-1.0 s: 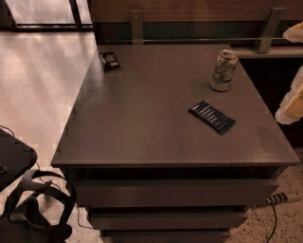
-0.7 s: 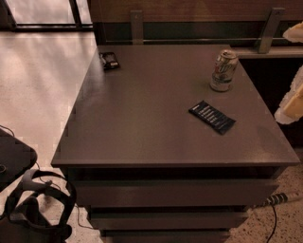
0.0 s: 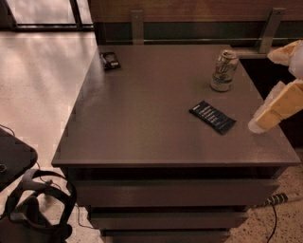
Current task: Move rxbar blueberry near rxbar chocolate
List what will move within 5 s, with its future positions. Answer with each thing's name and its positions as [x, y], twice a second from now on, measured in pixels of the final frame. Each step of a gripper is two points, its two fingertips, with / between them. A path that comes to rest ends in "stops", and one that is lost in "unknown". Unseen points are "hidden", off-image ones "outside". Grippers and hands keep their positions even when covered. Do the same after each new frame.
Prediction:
dark blue RXBAR blueberry bar: [212, 117] [212, 117] [212, 117] [212, 117] [212, 117] [209, 118] [207, 119] [202, 122] [202, 122] [205, 109] [208, 82]
robot gripper: [253, 127]/[270, 56] [230, 132]/[253, 74] [215, 129]/[243, 84] [208, 133]/[236, 90] [200, 137]/[229, 97] [198, 133]/[220, 102] [195, 130]/[211, 108] [196, 125]/[204, 113] [196, 125]/[204, 112] [200, 114]/[208, 99] [204, 87]/[211, 71]

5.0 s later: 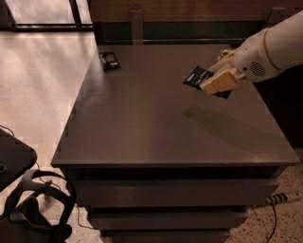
dark blue RXBAR blueberry bar: [208, 82] [199, 50] [184, 29] [172, 33] [161, 36] [150, 40] [140, 48] [132, 55] [130, 56] [130, 61] [132, 73]
robot gripper: [204, 87]/[211, 71] [193, 55]/[202, 40] [177, 35]/[186, 20] [167, 36]/[174, 23] [156, 38]/[162, 27] [145, 42]/[150, 32] [134, 50]/[139, 41] [125, 58]/[131, 48] [124, 59]/[129, 50] [121, 62]/[130, 50] [116, 70]/[135, 50]

